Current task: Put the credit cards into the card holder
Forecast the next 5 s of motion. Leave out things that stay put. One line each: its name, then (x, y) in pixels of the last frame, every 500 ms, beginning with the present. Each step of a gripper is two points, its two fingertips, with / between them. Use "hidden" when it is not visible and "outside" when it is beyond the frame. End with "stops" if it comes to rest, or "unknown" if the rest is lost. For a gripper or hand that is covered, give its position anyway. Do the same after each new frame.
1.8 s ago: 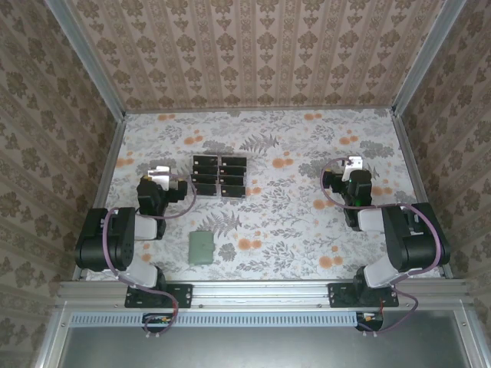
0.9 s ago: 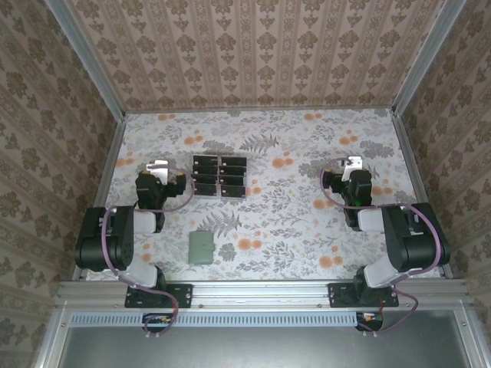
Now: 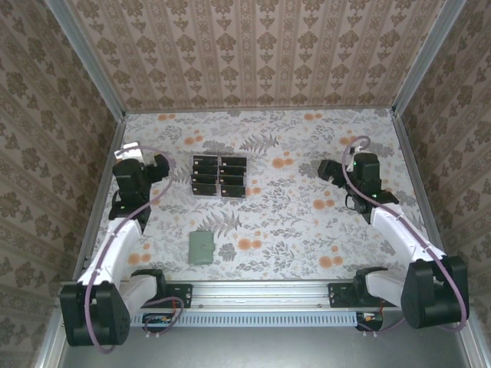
green card holder wallet: (201, 248) (201, 248) (201, 248) (201, 248) hidden hidden (255, 226) (257, 219) (258, 215) stops
robot's left gripper: (128, 162)/(157, 154) (147, 204)/(173, 191) (138, 203)/(159, 185) (129, 206)/(145, 184) (132, 204)/(147, 182) (132, 204)/(148, 182) (160, 197)/(180, 181) (206, 206)/(227, 198) (232, 205)/(251, 196) (242, 202)/(258, 194) (257, 196)/(257, 195)
robot's right gripper: (324, 164)/(348, 172) (252, 219)/(273, 214) (210, 243)/(227, 235) (197, 249)/(211, 241) (201, 246)/(212, 239) (215, 239)/(215, 239) (252, 222)/(253, 222) (264, 213)/(265, 213) (265, 208)/(265, 208) (264, 209)/(265, 208) (269, 209)/(270, 209)

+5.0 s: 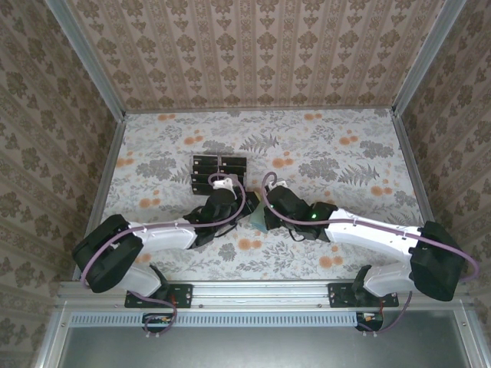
green card holder wallet: (261, 216) (256, 218) (253, 219) (252, 218) (251, 218) (250, 218) (250, 219) (249, 222) (248, 220) (247, 220) (244, 222)
robot's left gripper: (257, 196)/(257, 195) (250, 200)/(250, 199) (246, 199)/(247, 199) (244, 198)/(245, 198) (244, 200)/(245, 200) (244, 200)/(244, 199) (244, 199)/(244, 199) (224, 209)/(239, 205) (216, 208)/(236, 206) (224, 207)/(245, 206) (211, 217)/(227, 215)
robot's right gripper: (269, 209)/(270, 209) (280, 214)/(292, 213) (269, 215)/(286, 217) (266, 223)/(279, 225) (264, 221)/(274, 223) (263, 220)/(271, 222) (265, 221)/(265, 221) (264, 217)/(265, 217) (261, 213)/(261, 213) (260, 213)/(261, 213) (270, 220)/(270, 220)

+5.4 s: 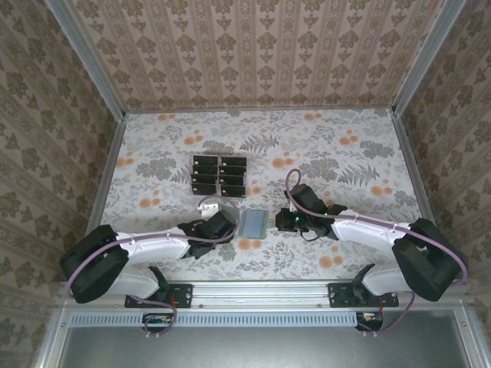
robot's left gripper: (211, 228)/(226, 227) (209, 226)/(227, 224) (204, 220)/(223, 218) (208, 220)/(227, 218) (207, 222)/(225, 220) (205, 226)/(222, 224) (205, 227)/(222, 224) (195, 229)/(210, 225) (196, 229)/(214, 226) (209, 217)/(229, 217) (210, 221)/(230, 221)
robot's right gripper: (277, 221)/(277, 222) (270, 212)/(281, 213) (257, 221)/(268, 221) (252, 221)/(263, 222) (252, 224)/(263, 225) (246, 221)/(257, 223) (236, 217)/(247, 219) (221, 214)/(231, 216) (224, 210)/(235, 211) (244, 218)/(257, 219) (248, 221)/(262, 222)

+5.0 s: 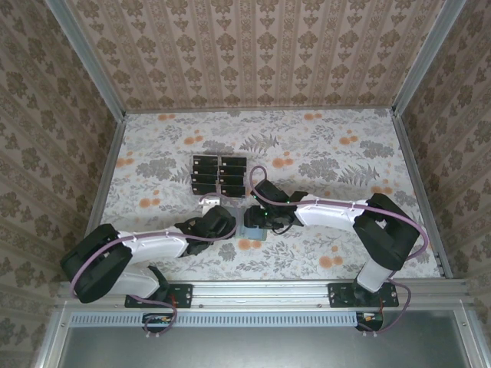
green card holder wallet: (242, 224) (242, 224) (241, 223) (240, 222) (237, 222) (235, 221) (234, 220) (234, 220) (232, 220) stops
robot's left gripper: (210, 221)/(230, 221) (210, 221)/(229, 221) (210, 221)/(229, 220) (209, 222)/(227, 221) (204, 227)/(222, 225) (209, 225)/(226, 225) (211, 225)/(229, 225) (209, 224)/(226, 223) (205, 225)/(223, 224) (184, 228)/(203, 223) (176, 224)/(198, 216)
robot's right gripper: (248, 221)/(262, 222) (250, 224)/(264, 225) (241, 220)/(254, 222) (234, 218)/(247, 222) (230, 216)/(242, 220) (226, 213)/(238, 218) (224, 212)/(236, 218) (225, 206)/(237, 212) (228, 205)/(240, 211) (209, 207)/(221, 213) (211, 203)/(225, 207)

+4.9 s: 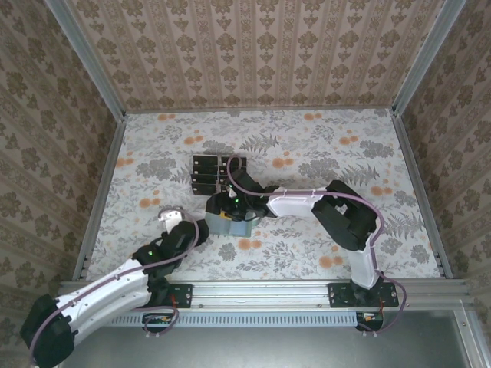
clear tiered stand with black cards: (219, 176) (219, 176) (219, 176) (224, 177) (239, 176) (248, 174) (248, 174) (248, 174) (248, 173) (249, 172) (251, 171)
black credit card: (233, 192) (233, 192) (233, 192) (238, 192) (253, 191) (262, 189) stops
robot's left gripper: (179, 229)/(200, 222) (163, 191)/(186, 178) (173, 169)/(190, 155) (192, 169)/(208, 157) (211, 168)/(228, 159) (212, 165)/(230, 155) (187, 161)/(206, 149) (183, 177)/(202, 165) (183, 181)/(202, 169) stops
robot's right gripper: (208, 210)/(220, 214) (236, 167)/(252, 168) (241, 176)/(257, 174) (245, 184)/(260, 182) (260, 181)/(276, 181) (268, 174)/(284, 173) (253, 185)/(264, 176) (258, 191)/(267, 181) (259, 190)/(267, 179) (262, 187)/(266, 183) (262, 187)/(264, 184)

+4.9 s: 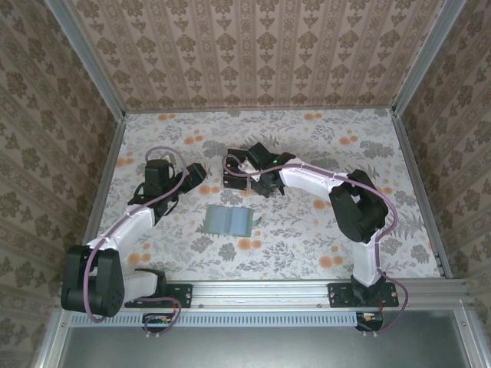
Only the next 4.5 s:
green card holder wallet: (229, 221) (229, 221) (229, 221) (229, 221) (229, 221) (229, 221) (234, 223) (240, 223) stops
black credit card: (262, 187) hidden hidden (245, 190) (234, 207) (234, 217) (240, 223) (245, 221) (245, 216) (247, 215)
robot's left gripper: (182, 183)/(201, 170) (182, 182)/(201, 170) (182, 182)/(201, 170) (178, 185)/(198, 172) (175, 193)/(195, 180) (177, 197)/(198, 184) (181, 198)/(202, 187) (194, 208)/(218, 204) (200, 214)/(226, 215) (198, 217)/(224, 220)
robot's right gripper: (263, 187)/(265, 184) (259, 187)/(259, 186) (254, 185)/(254, 185) (242, 178)/(243, 178) (235, 205)/(235, 205) (233, 213)/(234, 213) (244, 222)/(245, 222) (250, 220)/(250, 220) (248, 213)/(249, 213) (249, 215)/(250, 215)

